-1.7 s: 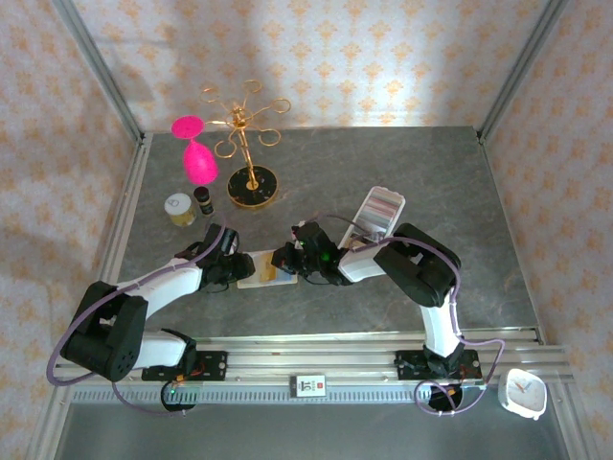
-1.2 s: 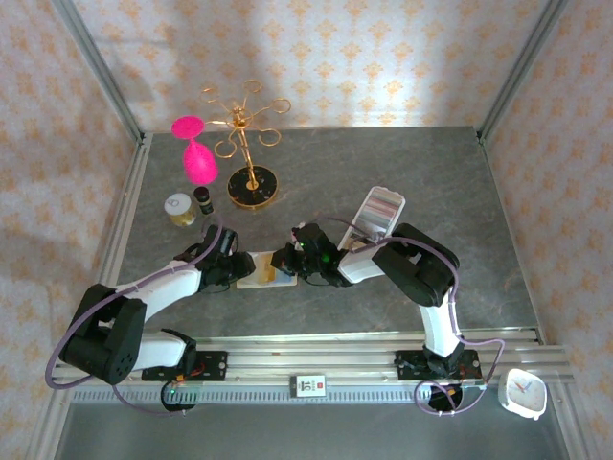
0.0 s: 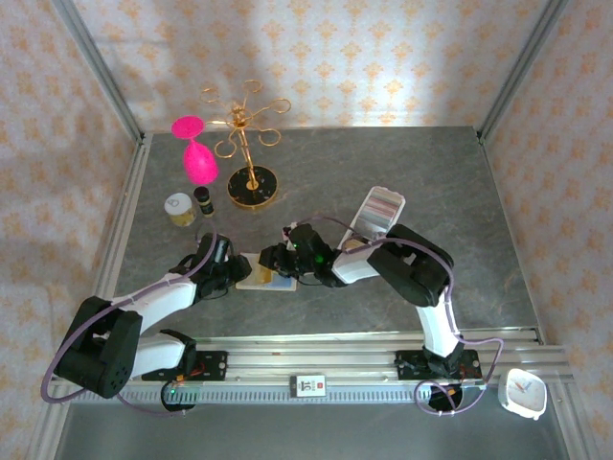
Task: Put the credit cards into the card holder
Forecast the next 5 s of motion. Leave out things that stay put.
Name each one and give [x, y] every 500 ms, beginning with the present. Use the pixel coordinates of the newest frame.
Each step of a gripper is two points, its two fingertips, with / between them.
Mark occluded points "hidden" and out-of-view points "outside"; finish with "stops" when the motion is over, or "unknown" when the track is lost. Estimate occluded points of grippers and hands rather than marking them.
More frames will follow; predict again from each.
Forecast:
beige card holder: [267, 272] [272, 271] [280, 271] [286, 271] [289, 271] stops
gold credit card: [265, 269] [270, 269] [277, 269] [281, 269] [285, 269] [288, 271] [292, 274] [289, 274] [281, 276] stops
robot's left gripper: [239, 273]/[248, 268] [240, 273]/[248, 269] [241, 273]/[249, 268] [242, 272]/[249, 268] [244, 272]/[251, 268] [272, 280]/[278, 276] [275, 283]/[281, 280] [275, 285]/[280, 281] [260, 277]/[271, 272] [260, 272]/[265, 269] [264, 280]/[269, 278]
robot's right gripper: [259, 261]/[265, 264] [269, 264]/[272, 265] [264, 261]/[273, 264] [268, 259]/[289, 262] [276, 254]/[297, 259] [291, 262]/[301, 264] [304, 267]/[305, 267] [298, 273]/[298, 273] [289, 271]/[290, 271] [301, 269]/[308, 270] [302, 272]/[312, 275]

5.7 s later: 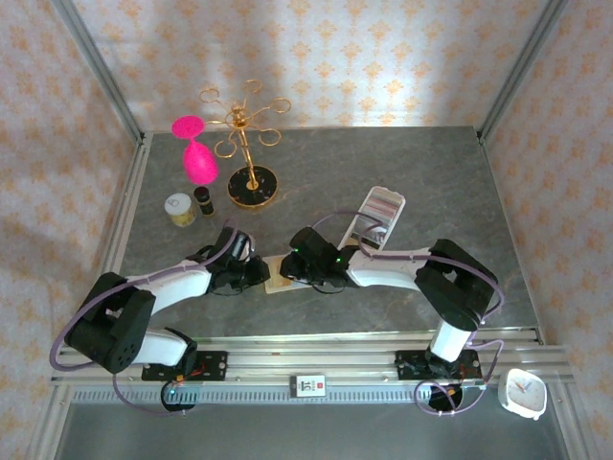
robot's left gripper: [264, 276]/[268, 274] [243, 263]/[250, 260] [244, 258]/[258, 252] [250, 243]/[264, 237] [246, 238]/[260, 232] [246, 243]/[260, 237] [247, 245]/[261, 239] [248, 248]/[262, 241] [249, 248]/[262, 241] [249, 247]/[262, 241] [248, 244]/[264, 237]
robot's right gripper: [284, 270]/[293, 272] [262, 272]/[272, 274] [290, 229]/[302, 230] [361, 235]/[379, 216] [369, 233]/[385, 210] [369, 232]/[383, 208] [372, 227]/[381, 211] [373, 226]/[377, 219] [375, 224]/[376, 223] [371, 230]/[371, 230] [368, 235]/[368, 235]

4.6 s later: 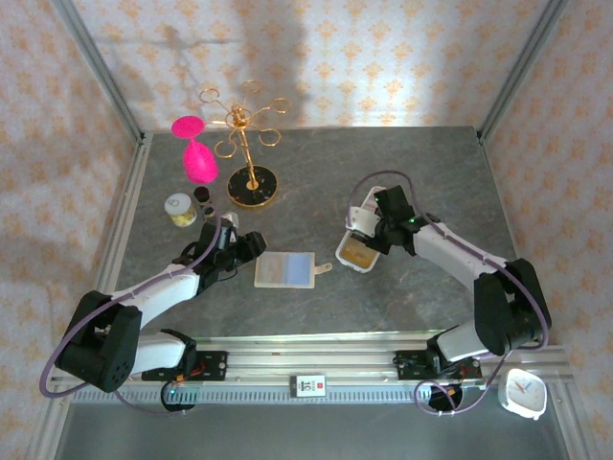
silver-grey credit card: hidden [362, 232] [364, 222] [365, 218] [362, 217] [358, 214] stops
robot's left gripper: [249, 247]/[262, 241] [247, 245]/[265, 237] [248, 250]/[268, 243] [305, 245]/[320, 237] [334, 222]/[342, 209] [348, 219]/[351, 206] [352, 213]/[353, 206] stops
robot's right gripper: [370, 232]/[370, 232] [368, 235]/[368, 234] [371, 230]/[371, 230] [371, 218]/[371, 218] [369, 220]/[369, 220] [364, 216]/[364, 216] [361, 214]/[361, 214] [360, 211]/[363, 217] [360, 205]/[363, 213] stops

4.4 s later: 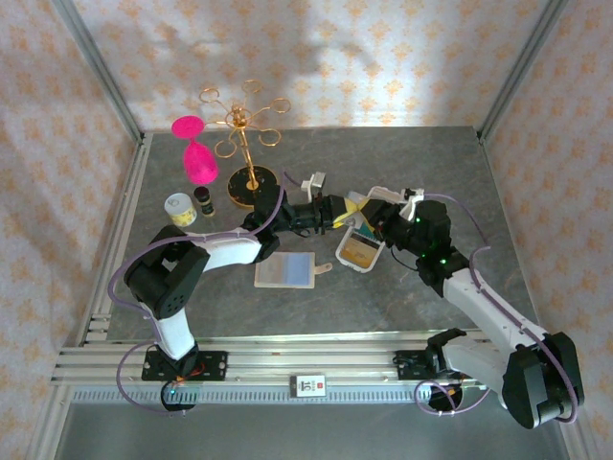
teal credit card: hidden hidden hidden [355, 210] [353, 209] [346, 202] [320, 193] [299, 193] [284, 205] [282, 209] [280, 211]
silver-grey credit card: [356, 210] [356, 212] [356, 214] [356, 217] [357, 219] [358, 220] [369, 209] [374, 208] hidden hidden hidden
robot's left gripper: [355, 210]/[356, 207] [356, 210]/[356, 208] [356, 211]/[356, 209] [356, 211]/[356, 209] [355, 210]/[355, 208] [347, 203]/[347, 202] [326, 192]/[326, 192] [298, 195]/[298, 195] [285, 206]/[285, 206] [283, 212]/[283, 212] [282, 212]/[282, 212]
robot's right gripper: [359, 206]/[362, 212] [361, 208]/[363, 211] [362, 210]/[364, 214] [363, 213]/[365, 215] [364, 216]/[365, 217] [365, 217]/[365, 217] [375, 201]/[376, 201] [373, 218]/[373, 217] [369, 227]/[370, 227] [364, 230]/[364, 230] [362, 231]/[371, 217]

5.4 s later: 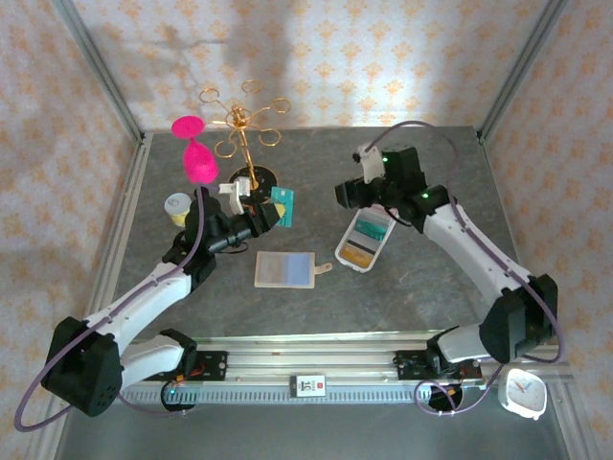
teal credit card: [282, 207] [284, 206] [286, 212] [290, 227] [294, 262] [291, 270] [288, 268] [287, 269] [286, 269] [285, 271] [282, 273]
robot's left gripper: [283, 208]/[283, 208] [287, 207]/[287, 207] [289, 212]/[289, 212] [281, 225]/[290, 221] [245, 260]/[269, 258] [250, 265]/[271, 266] [256, 268]/[269, 269] stops
robot's right gripper: [338, 190]/[354, 183] [297, 209]/[308, 214] [298, 204]/[301, 207] [301, 220]/[301, 220] [300, 260]/[300, 260] [294, 263]/[294, 263] [294, 259]/[294, 259] [293, 254]/[293, 254] [295, 260]/[295, 260] [295, 267]/[295, 267] [291, 269]/[291, 269]

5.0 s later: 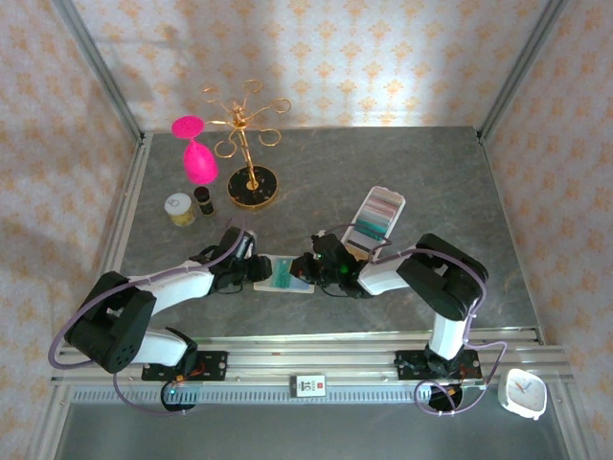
teal credit card: [282, 273] [278, 273] [275, 272] [271, 272] stops
robot's left gripper: [257, 271]/[269, 269] [258, 271]/[268, 269] [258, 271]/[268, 269] [258, 272]/[269, 269] [258, 272]/[265, 270] [258, 272]/[266, 270] [253, 275]/[266, 270] [263, 270]/[271, 267] [270, 277]/[277, 274] stops

